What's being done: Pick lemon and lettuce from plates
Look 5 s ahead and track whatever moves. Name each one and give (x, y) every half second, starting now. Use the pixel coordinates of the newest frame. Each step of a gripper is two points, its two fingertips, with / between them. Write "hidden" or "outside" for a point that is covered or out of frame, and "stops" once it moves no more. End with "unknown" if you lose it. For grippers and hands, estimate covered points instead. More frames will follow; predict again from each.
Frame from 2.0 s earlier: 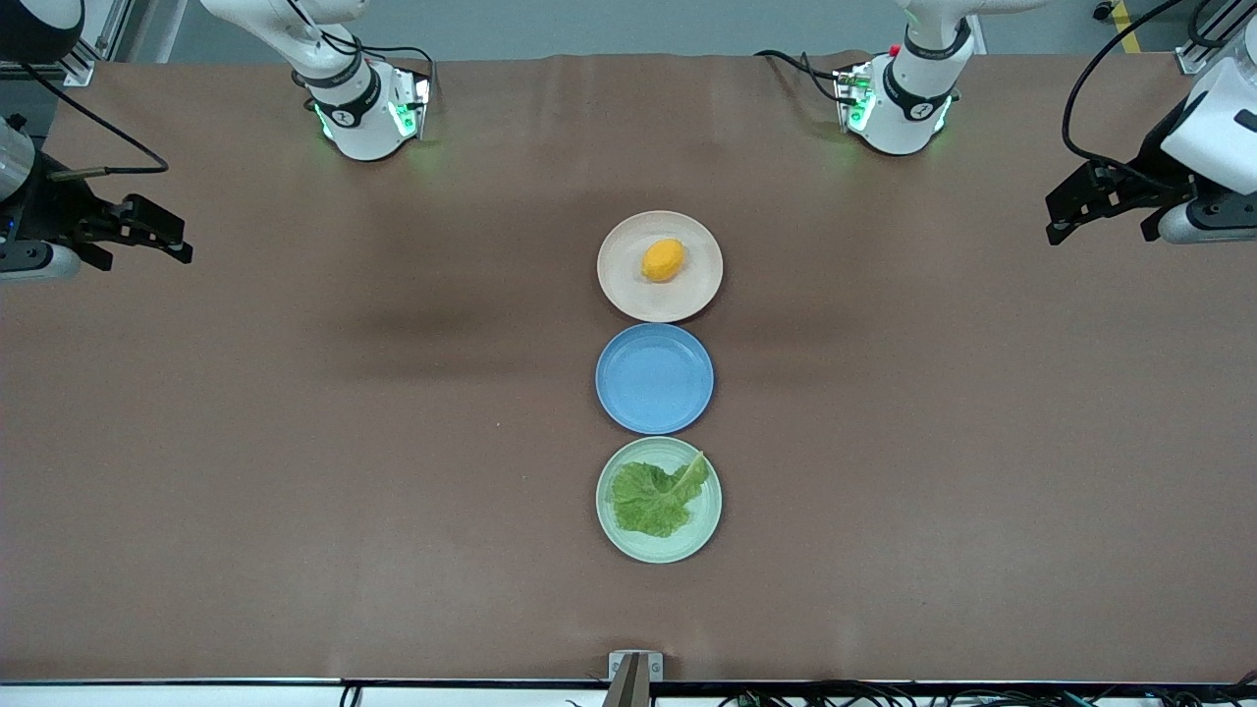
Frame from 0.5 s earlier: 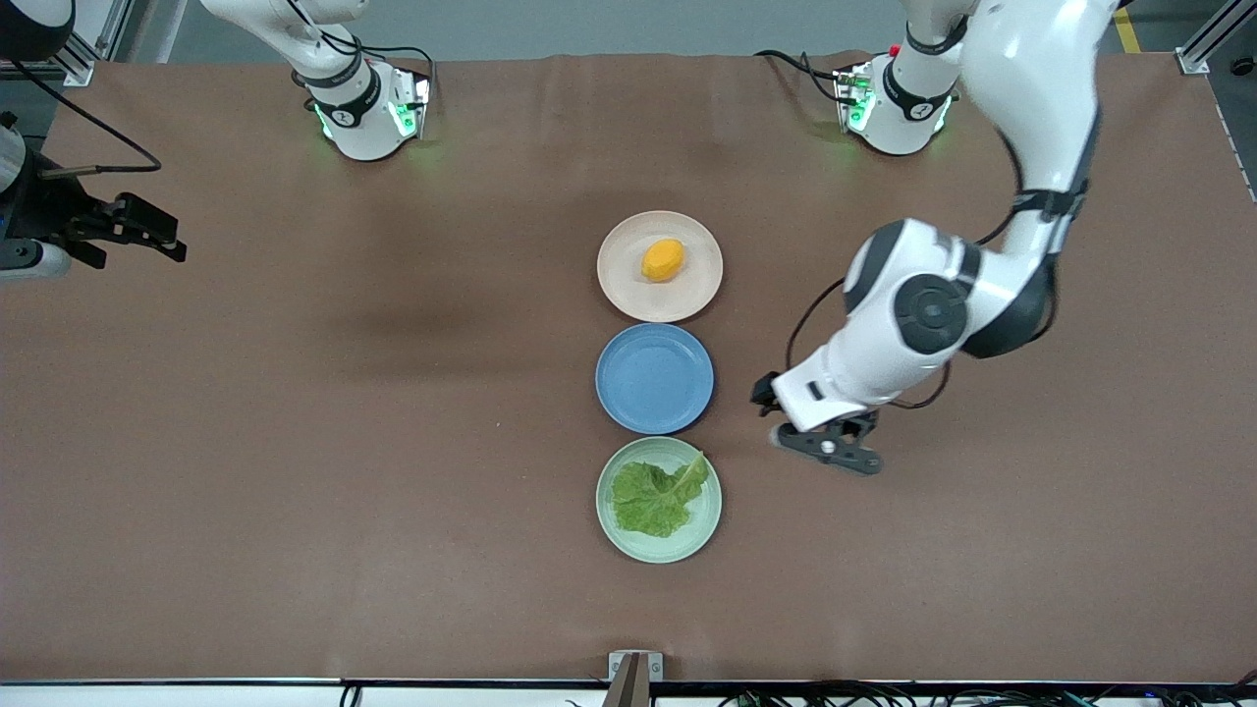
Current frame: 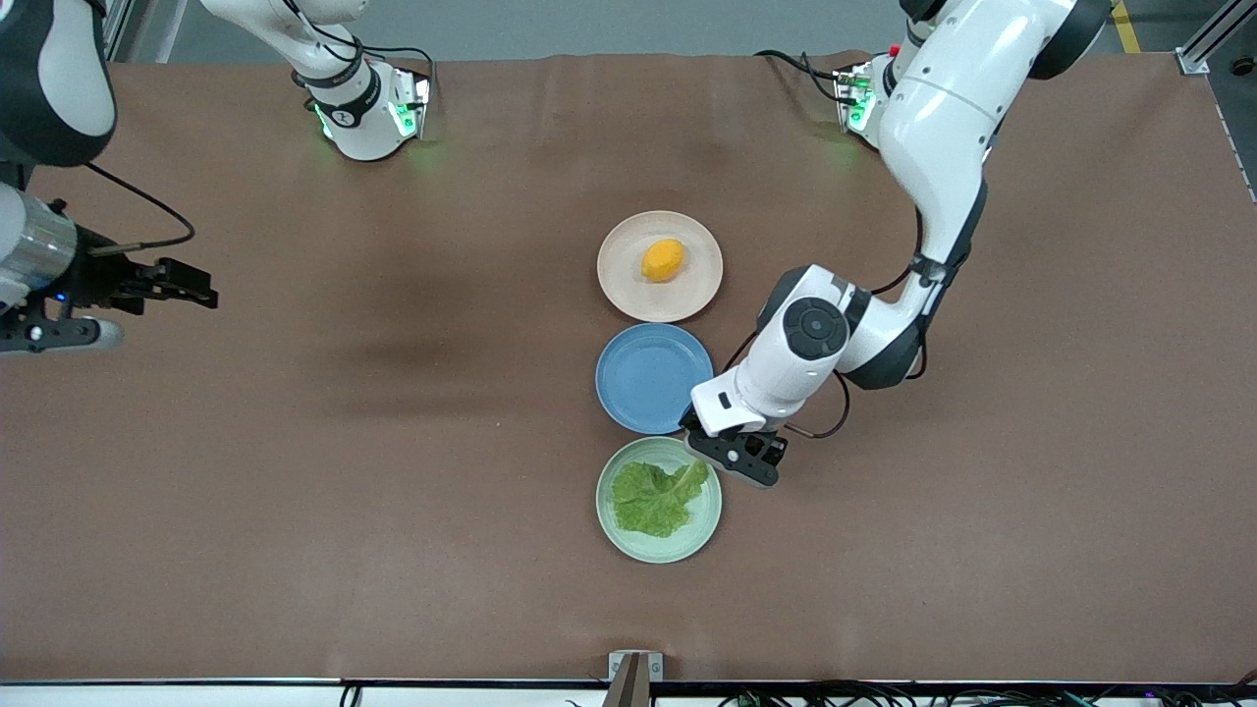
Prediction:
yellow lemon: (664, 259) (664, 259) (664, 259) (664, 259) (662, 263) (662, 263) (661, 260) (631, 284) (520, 346) (395, 404) (334, 428)
green lettuce leaf: (656, 497) (655, 497) (646, 499) (642, 505) (713, 511) (836, 473) (867, 432) (887, 430) (896, 430) stops
robot's left gripper: (691, 441)/(741, 466) (665, 464)/(702, 488) (668, 477)/(683, 490) (678, 496)/(679, 498) (749, 495)/(751, 497) (872, 445)/(875, 446) (899, 404)/(901, 405) (911, 403)/(920, 406) (927, 389)/(978, 402) (983, 354)/(1058, 363) (1048, 318)/(1138, 322)
robot's right gripper: (143, 306)/(212, 300) (292, 273)/(354, 289) (531, 215)/(577, 250) (625, 230)/(661, 264) (637, 244)/(670, 278) (648, 246)/(680, 279) (656, 245)/(677, 266) (622, 271)/(646, 291) (514, 326)/(548, 339) (377, 388)/(412, 392) (306, 421)/(340, 419)

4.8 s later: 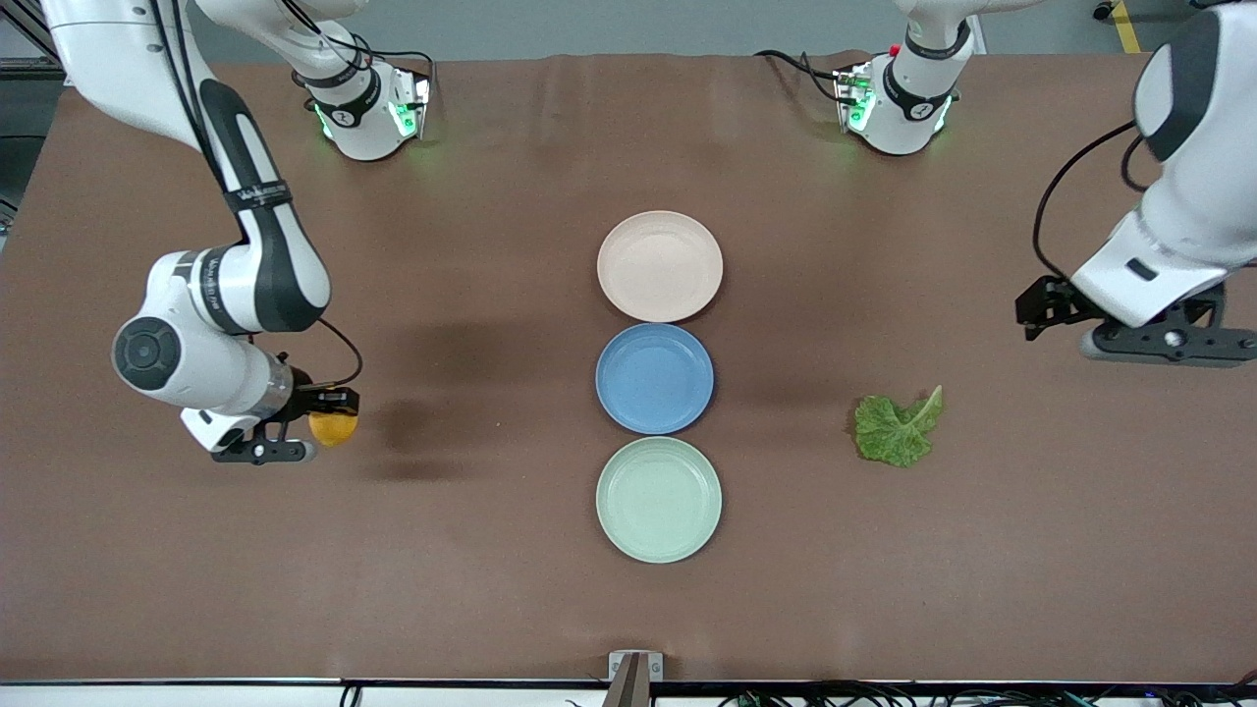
robot's left gripper: (1029, 335)/(1114, 341) (1054, 301)/(1144, 304) (1074, 279)/(1161, 278) (1066, 276)/(1153, 276) (1056, 259)/(1144, 260) (1034, 246)/(1123, 248) (1031, 241)/(1118, 242) stops
robot's right gripper: (320, 410)/(355, 409) (316, 430)/(349, 426) (327, 429)/(358, 425) (306, 438)/(357, 431) (250, 426)/(307, 420) (155, 388)/(223, 382) (133, 367)/(200, 364) (119, 355)/(188, 352) (110, 322)/(182, 318) (98, 303)/(172, 299) (82, 278)/(158, 273)

